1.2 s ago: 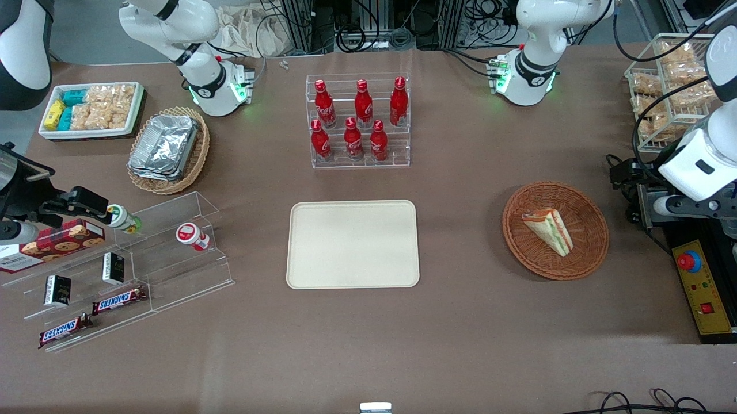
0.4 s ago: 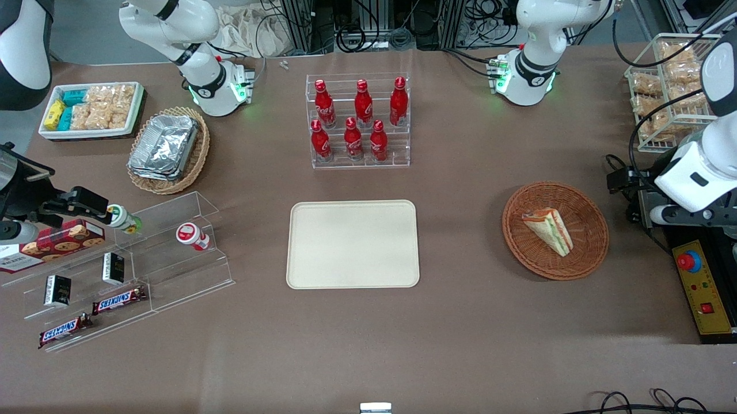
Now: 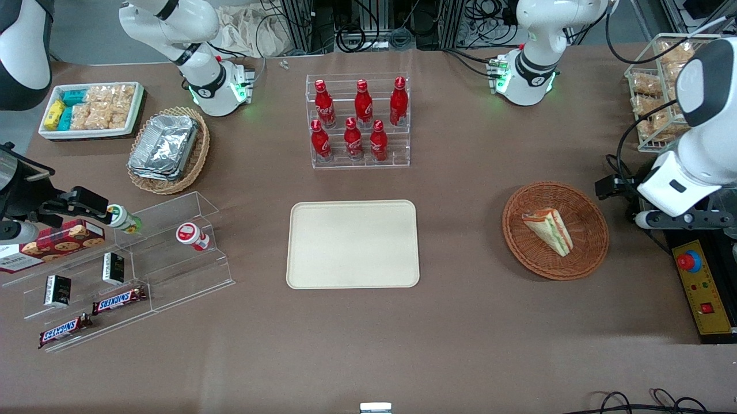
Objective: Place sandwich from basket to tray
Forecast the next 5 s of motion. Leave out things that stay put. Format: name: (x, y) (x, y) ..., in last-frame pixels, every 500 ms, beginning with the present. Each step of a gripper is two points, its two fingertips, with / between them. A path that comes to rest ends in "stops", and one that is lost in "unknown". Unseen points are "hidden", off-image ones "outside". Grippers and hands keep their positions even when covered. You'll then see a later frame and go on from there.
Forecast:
wrapped triangular sandwich: (550, 230) (550, 230) (550, 230) (550, 230) (550, 230) (550, 232) (570, 218) (579, 208) (532, 203) (456, 215) (414, 231)
gripper: (600, 196)/(645, 196) (567, 201)/(603, 194) (556, 217)/(583, 201) (548, 226)/(570, 207) (543, 231)/(562, 212) (544, 228)/(555, 217) (563, 212)/(567, 208) (591, 197)/(595, 193) (526, 185)/(532, 184) (452, 197)/(457, 196) (405, 215)/(410, 214)

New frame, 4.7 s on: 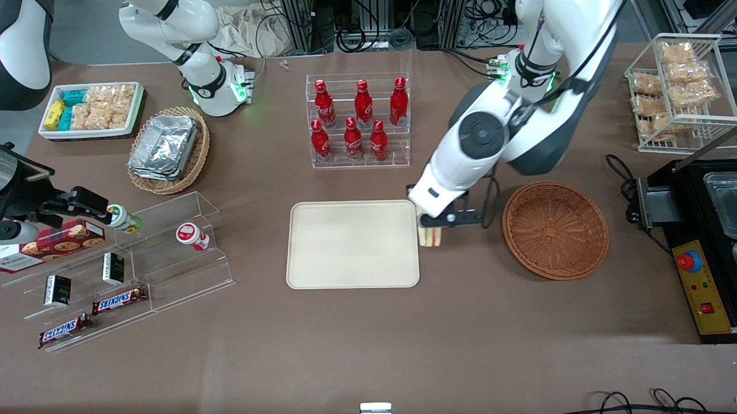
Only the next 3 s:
wrapped triangular sandwich: (430, 222) (406, 236) (402, 241) stops
gripper: (425, 202)/(431, 202) (402, 221)/(407, 221) (399, 228)/(405, 228) (404, 222)/(433, 218) (468, 193)/(507, 185) (529, 182)/(573, 179) (577, 180)/(623, 178)

